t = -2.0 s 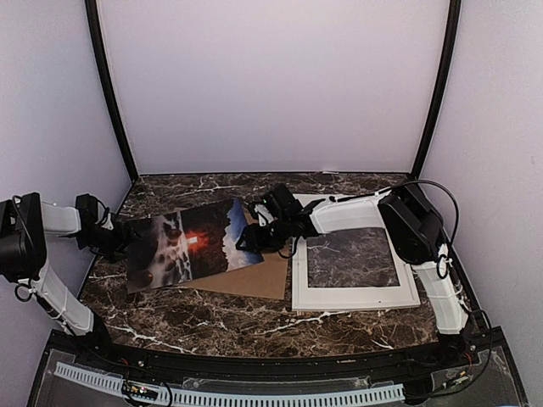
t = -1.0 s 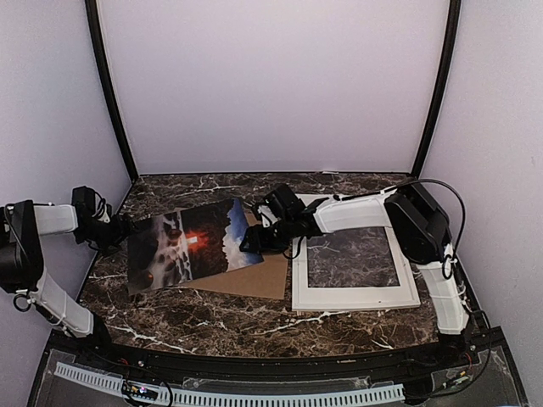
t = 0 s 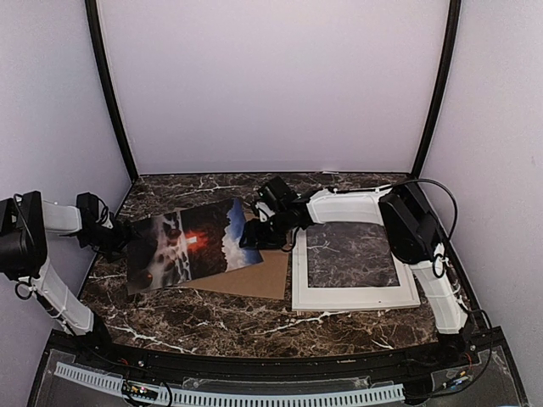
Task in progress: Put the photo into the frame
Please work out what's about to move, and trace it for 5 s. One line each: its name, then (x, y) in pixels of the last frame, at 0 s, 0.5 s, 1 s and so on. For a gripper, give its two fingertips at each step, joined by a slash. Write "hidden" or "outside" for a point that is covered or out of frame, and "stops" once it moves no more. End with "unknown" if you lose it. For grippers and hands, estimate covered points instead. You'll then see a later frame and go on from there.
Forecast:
sunset landscape photo: (193, 244) (193, 243) (194, 242) (194, 242) (194, 242) (194, 242) (194, 240) (196, 233) (202, 224) (203, 218) (201, 217)
robot's left gripper: (126, 254)/(143, 237) (130, 252)/(144, 236) (139, 245)/(149, 228) (122, 228)/(137, 211) (125, 232)/(140, 217) (127, 234)/(141, 221) (135, 233)/(145, 221) (144, 234)/(153, 219) (159, 234)/(164, 213) (179, 219)/(181, 198) (176, 205)/(178, 187)

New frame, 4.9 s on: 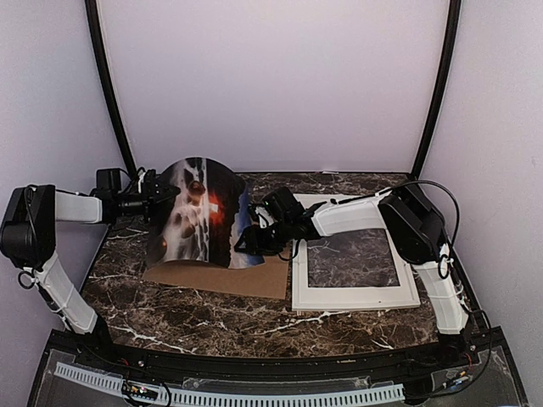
sunset landscape photo: (202, 215) (198, 222) (193, 229) (191, 232) (190, 230) (186, 208) (171, 163) (189, 170) (228, 218) (237, 246) (240, 251)
robot's left gripper: (178, 210)/(179, 191) (166, 200)/(170, 182) (157, 205)/(163, 187) (155, 209)/(161, 198) (155, 204)/(156, 202) (150, 184)/(150, 184) (138, 131)/(138, 131) (203, 170)/(203, 170) (249, 227)/(249, 227) (270, 260)/(270, 260) (271, 267)/(271, 267)
robot's right gripper: (236, 251)/(251, 253) (236, 251)/(251, 253) (236, 250)/(250, 252) (236, 250)/(250, 252) (236, 250)/(250, 252) (250, 241)/(266, 243) (264, 206)/(282, 209) (292, 200)/(309, 208) (310, 197)/(326, 211) (294, 217)/(306, 234) (298, 235)/(310, 251)

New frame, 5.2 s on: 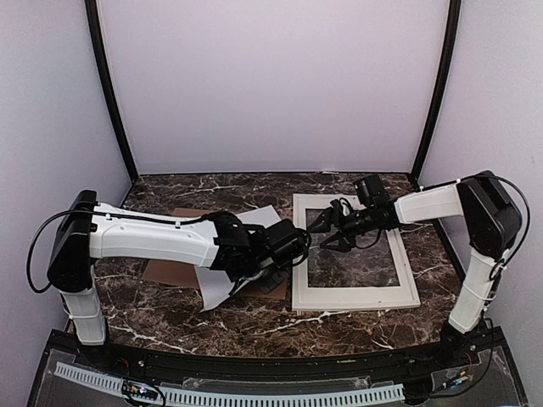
sunset landscape photo: (242, 254) (243, 255) (243, 255) (245, 258) (257, 264) (291, 245) (340, 252) (349, 249) stops
robot's left gripper: (270, 267)/(271, 267) (271, 269)/(271, 270) (272, 272)/(272, 272) (274, 276)/(275, 278) (269, 281)/(283, 306) (267, 248)/(289, 281) (256, 215)/(283, 241) (255, 216)/(283, 241) (255, 218)/(283, 243) stops
robot's right gripper: (307, 231)/(321, 246) (303, 237)/(315, 253) (292, 242)/(301, 256) (293, 248)/(296, 253) (302, 249)/(302, 249) (331, 217)/(332, 217) (385, 247)/(385, 247) (396, 246)/(396, 246) stops

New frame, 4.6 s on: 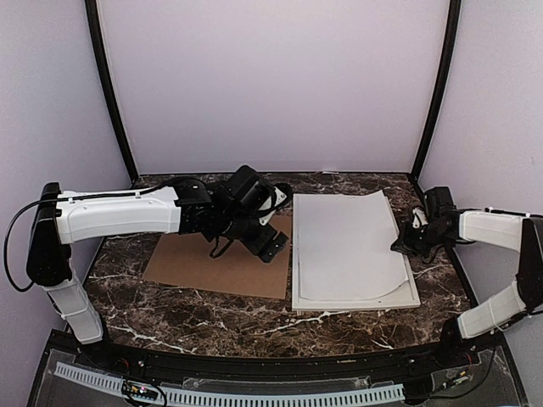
sunset landscape photo: (350, 246) (350, 246) (350, 246) (350, 247) (350, 248) (350, 248) (350, 248) (345, 246) (331, 249) (319, 256) (316, 258)
white picture frame: (351, 250) (351, 250) (351, 250) (351, 250) (351, 250) (351, 250) (351, 250) (345, 248) (331, 252) (320, 258) (317, 260)
brown backing board: (223, 253) (223, 253) (223, 253) (223, 253) (223, 253) (223, 253) (223, 253) (220, 251) (208, 252) (197, 254) (194, 254)
robot's left gripper: (255, 221)/(283, 246) (256, 222)/(283, 247) (256, 223)/(283, 248) (255, 223)/(283, 248) (255, 229)/(282, 252) (260, 241)/(288, 254) (262, 242)/(290, 251) (261, 249)/(289, 255) (244, 253)/(272, 257) (230, 245)/(259, 249) (233, 234)/(261, 238)
robot's right gripper: (393, 247)/(393, 247) (392, 249)/(392, 249) (391, 249)/(394, 251) (391, 252)/(401, 257) (400, 249)/(414, 254) (397, 249)/(409, 253) (399, 251)/(406, 254) (398, 253)/(402, 254) (386, 255)/(390, 256) (373, 261)/(377, 262) (373, 262)/(376, 263)

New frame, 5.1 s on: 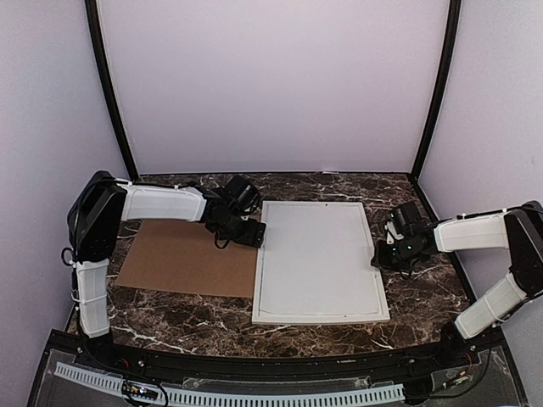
robot's left gripper: (233, 235)/(261, 241) (232, 236)/(260, 243) (234, 236)/(261, 243) (237, 237)/(264, 243) (236, 236)/(263, 242) (232, 230)/(260, 236) (233, 235)/(260, 242) (233, 236)/(261, 243) (240, 242)/(267, 249) (242, 243)/(269, 250) (240, 235)/(269, 243)

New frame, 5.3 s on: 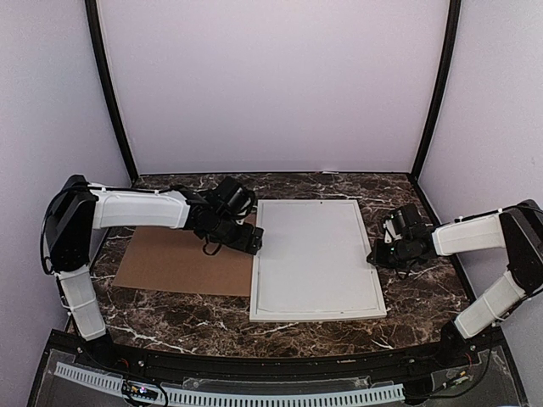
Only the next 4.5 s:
robot's left gripper: (231, 237)/(260, 245) (227, 258)/(256, 267) (225, 258)/(255, 267) (241, 239)/(267, 248) (242, 237)/(262, 245) (243, 238)/(261, 245) (247, 238)/(260, 243) (252, 239)/(258, 241) (251, 239)/(257, 241) (236, 227)/(255, 229)

